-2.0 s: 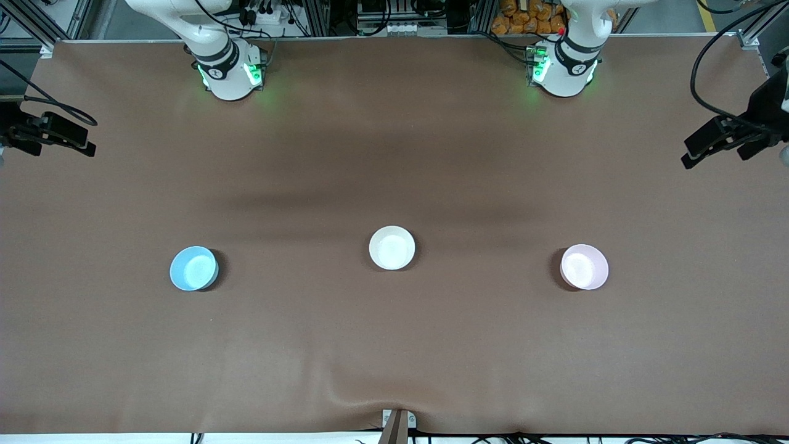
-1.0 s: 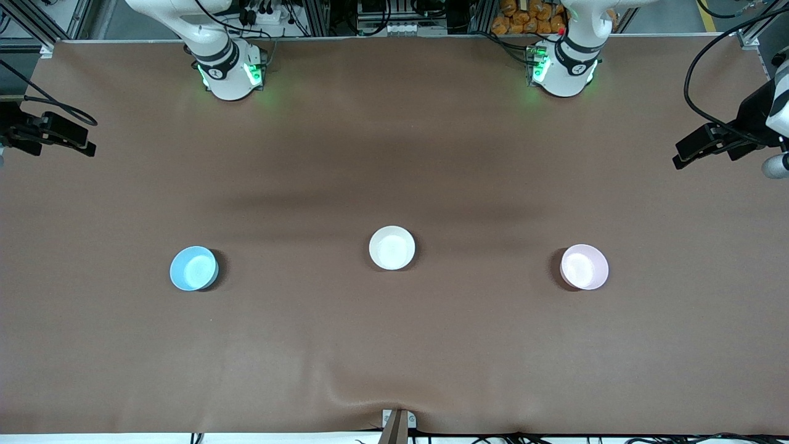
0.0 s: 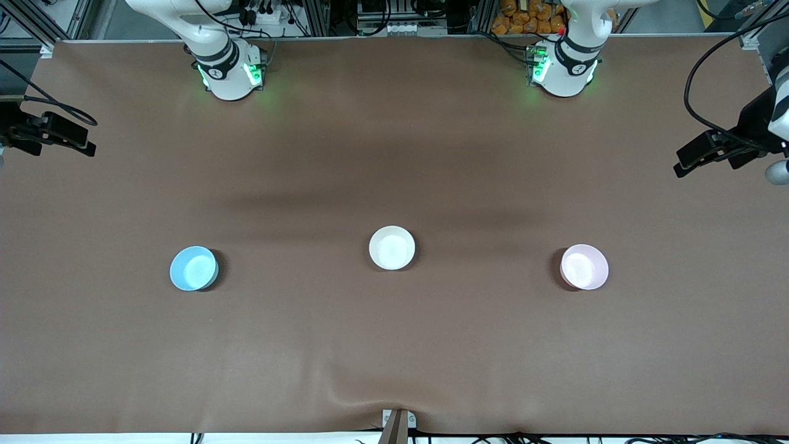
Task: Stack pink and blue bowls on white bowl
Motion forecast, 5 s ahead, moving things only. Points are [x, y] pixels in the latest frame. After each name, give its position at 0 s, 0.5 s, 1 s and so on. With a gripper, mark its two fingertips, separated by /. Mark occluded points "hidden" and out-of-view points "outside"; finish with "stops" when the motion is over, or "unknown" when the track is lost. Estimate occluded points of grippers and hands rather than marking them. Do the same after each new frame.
pink bowl: [584, 266] [584, 266] [584, 266] [584, 266] [584, 266] [584, 266] [580, 270] [557, 270] [504, 260] [448, 249] [418, 241]
robot's left gripper: [679, 173]/[729, 165] [654, 211]/[699, 203] [615, 247]/[654, 241] [603, 263]/[638, 259] [594, 274]/[625, 270] [598, 273]/[619, 269] [599, 271]/[602, 271] [585, 272]/[586, 272] [526, 262]/[527, 262] [466, 249]/[467, 249] [435, 239]/[436, 239]

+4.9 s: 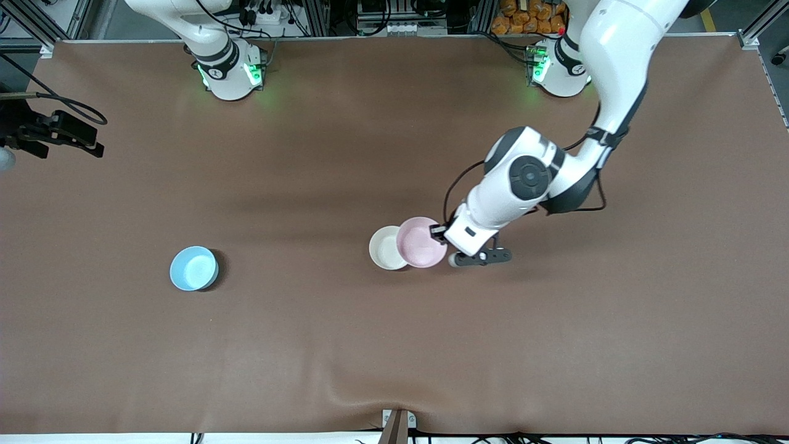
pink bowl: [422, 242] [399, 240] [391, 243] stops
robot's left gripper: [441, 241]/[442, 241] [417, 238]/[418, 238] [409, 240]/[410, 240] [410, 243]/[410, 243] [406, 245]/[417, 244] [436, 265]/[469, 257] [548, 241]/[589, 231] [622, 204]/[670, 194] [658, 198]/[708, 189] [675, 191]/[728, 182] [671, 190]/[723, 181]
robot's right gripper: [49, 153]/[100, 152] [54, 164]/[105, 164] [69, 194]/[116, 197] [80, 229]/[120, 234] [126, 250]/[161, 253] [166, 258]/[195, 263] [169, 264]/[199, 268] [163, 263]/[193, 267] [172, 263]/[189, 265] [179, 265]/[180, 265] [182, 263]/[183, 263]

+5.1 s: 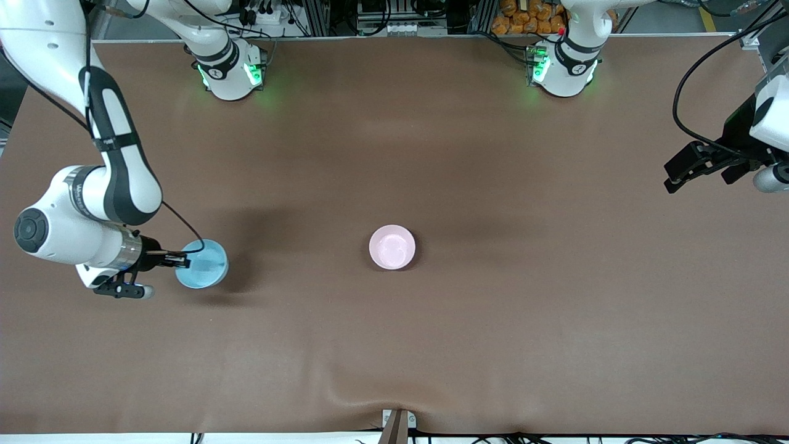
blue bowl: [201, 264] [278, 258] [351, 244] [379, 247] [390, 246] stops
robot's right gripper: [186, 263]/[187, 263] [262, 255]/[263, 255] [339, 236]/[340, 236] [363, 240]/[364, 241] [373, 237]/[374, 238] [375, 234]/[376, 234] [374, 233]/[379, 235] [355, 241]/[383, 253] [256, 247]/[290, 258] [182, 236]/[220, 240] [114, 195]/[154, 198]

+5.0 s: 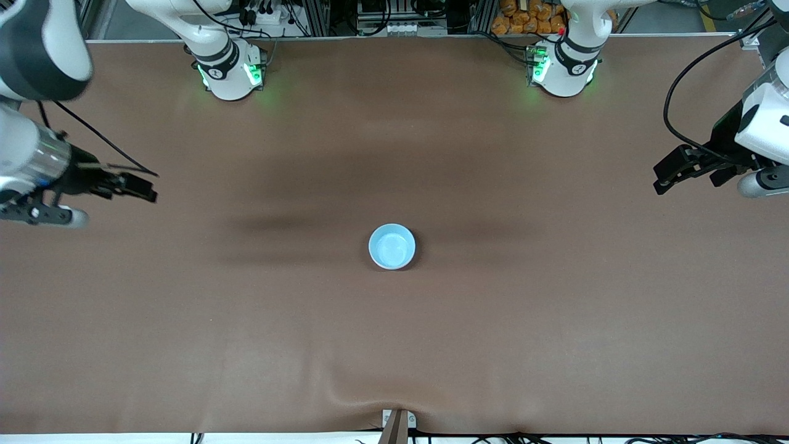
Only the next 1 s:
robot's right gripper: [115, 196]/[155, 199] [70, 160]/[117, 157] [40, 148]/[90, 144]

